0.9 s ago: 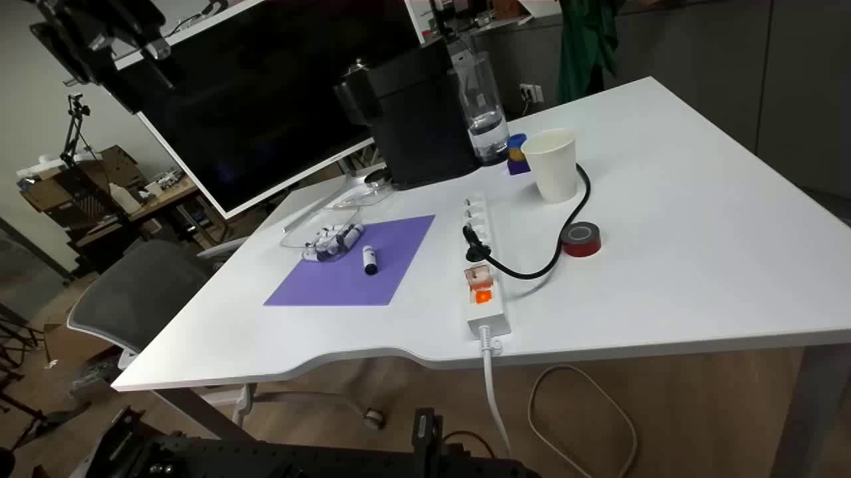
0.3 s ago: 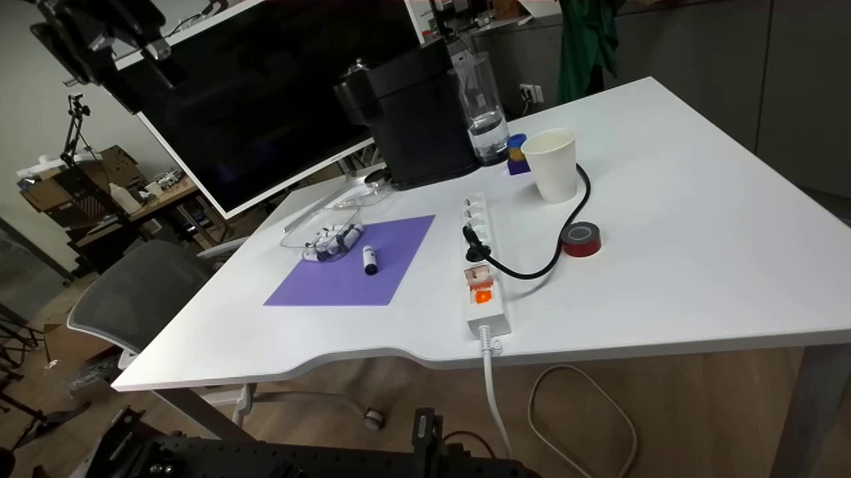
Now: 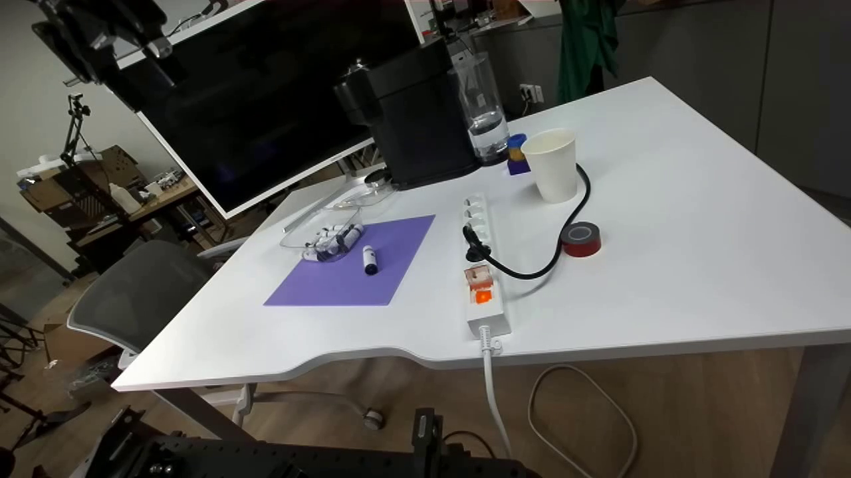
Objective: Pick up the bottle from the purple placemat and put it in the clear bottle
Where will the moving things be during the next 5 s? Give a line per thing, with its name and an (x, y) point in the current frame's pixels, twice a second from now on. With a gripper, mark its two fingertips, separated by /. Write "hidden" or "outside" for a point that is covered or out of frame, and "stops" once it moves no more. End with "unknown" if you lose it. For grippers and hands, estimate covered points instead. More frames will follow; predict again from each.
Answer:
small white bottle with black cap: (370, 260) (370, 260) (370, 260) (370, 260) (370, 260) (370, 260) (370, 258) (365, 236) (332, 199) (312, 208) (320, 223)
black robot gripper: (136, 110)/(177, 84) (200, 140)/(258, 107) (264, 170)/(320, 132) (294, 189)/(346, 161) (324, 233)/(368, 210) (347, 256)/(380, 239) (361, 263)/(383, 253) (359, 241)/(375, 235) (327, 204)/(341, 197) (307, 213)/(321, 205) (312, 217)/(334, 207)

